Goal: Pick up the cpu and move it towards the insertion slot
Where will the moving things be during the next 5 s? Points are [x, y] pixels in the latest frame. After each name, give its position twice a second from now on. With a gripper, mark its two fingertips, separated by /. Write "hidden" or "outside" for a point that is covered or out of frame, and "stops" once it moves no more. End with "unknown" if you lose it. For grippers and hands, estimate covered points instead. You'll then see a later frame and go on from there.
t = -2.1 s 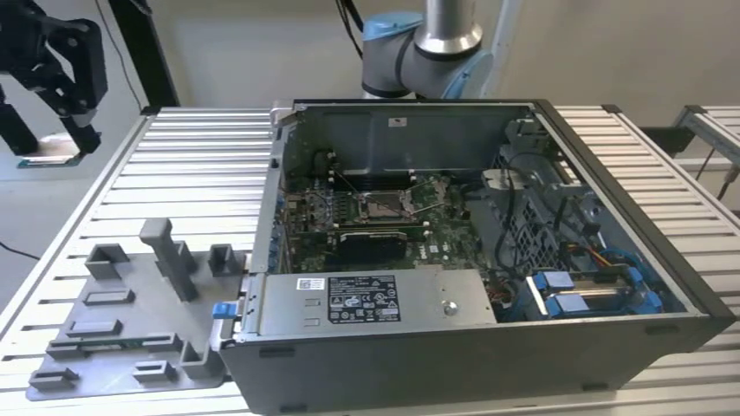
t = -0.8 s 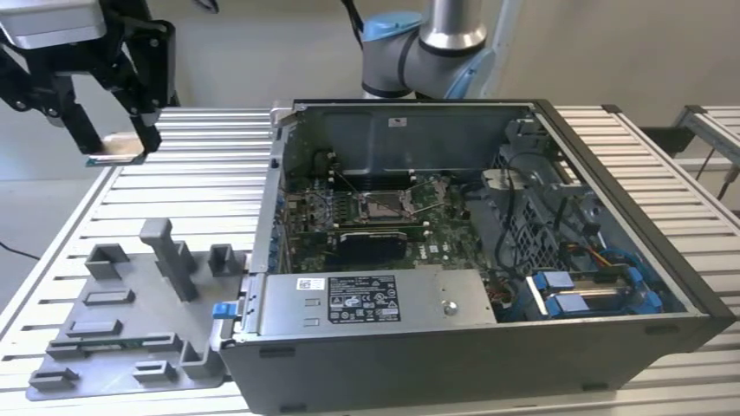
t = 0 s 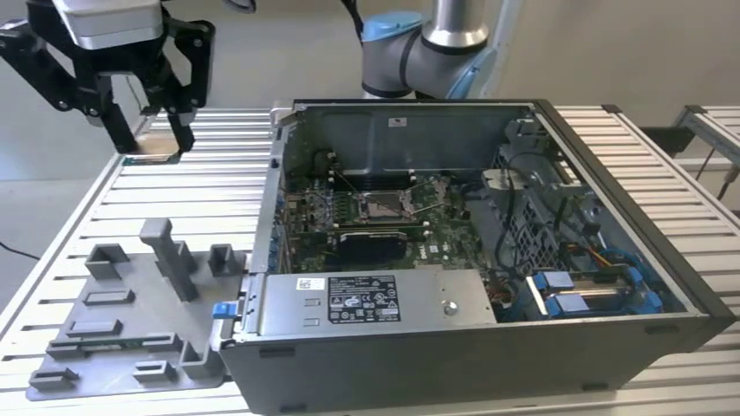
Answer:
square metal-lidded CPU: [154, 148] [175, 148] [195, 147] [215, 147] [231, 146] [247, 146] [263, 146] [280, 146] [295, 144] [309, 144] [324, 144]
gripper: [160, 148]/[160, 148] [181, 148]/[181, 148] [200, 148]/[200, 148] [217, 148]/[217, 148] [235, 148]/[235, 148] [251, 148]/[251, 148] [266, 148]/[266, 148] [281, 148]/[281, 148] [294, 148]/[294, 148] [310, 148]/[310, 148] [323, 147]/[323, 147]

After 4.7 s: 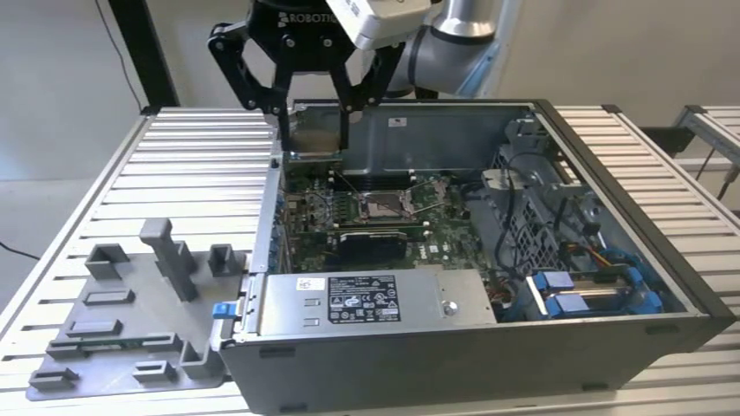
square metal-lidded CPU: [314, 144] [330, 144] [348, 144] [367, 144] [387, 143] [396, 143] [402, 143] [406, 143] [405, 142] [405, 140] [403, 136]
gripper: [315, 148]/[315, 148] [328, 147]/[328, 147] [347, 147]/[347, 147] [365, 147]/[365, 147] [382, 147]/[382, 147] [392, 147]/[392, 147] [400, 147]/[400, 147] [401, 147]/[401, 147] [401, 147]/[401, 147] [401, 146]/[401, 146] [399, 140]/[399, 140]

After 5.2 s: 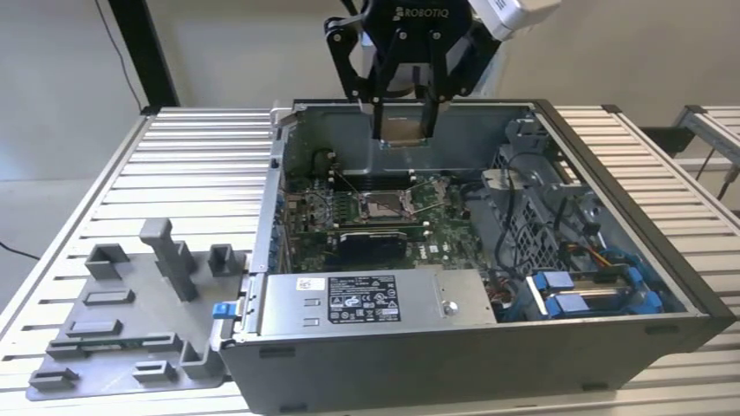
square metal-lidded CPU: [402, 133] [400, 127] [398, 120] [397, 117] [396, 113] [395, 110] [394, 109] [394, 108] [393, 105] [392, 102] [390, 98]
gripper: [398, 137]/[398, 137] [397, 131]/[397, 131] [395, 124]/[395, 124] [393, 117]/[393, 117] [392, 112]/[392, 112] [392, 112]/[392, 112] [392, 112]/[392, 112] [392, 112]/[392, 112] [391, 110]/[391, 110] [390, 105]/[390, 105] [388, 97]/[388, 97]

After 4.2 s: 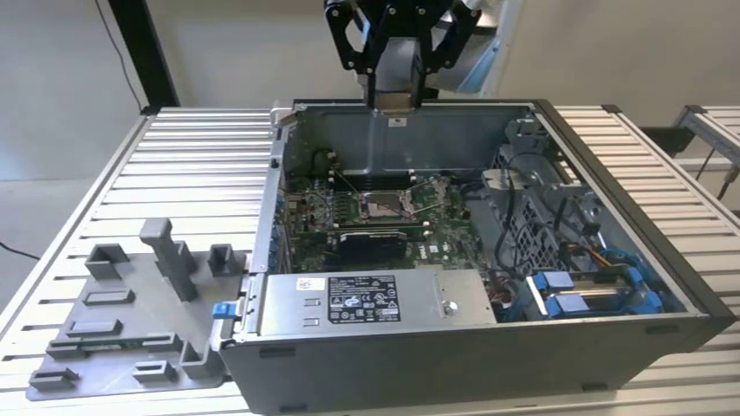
square metal-lidded CPU: [393, 104] [391, 100] [390, 96] [388, 92] [386, 88] [386, 93] [385, 98] [385, 103] [388, 108] [392, 112] [395, 117]
gripper: [391, 108]/[391, 108] [389, 102]/[389, 102] [387, 93]/[387, 93] [385, 87]/[385, 87] [383, 89]/[383, 89] [382, 93]/[382, 93] [381, 99]/[381, 99] [383, 104]/[383, 104] [387, 109]/[387, 109] [392, 114]/[392, 114] [393, 119]/[393, 119]

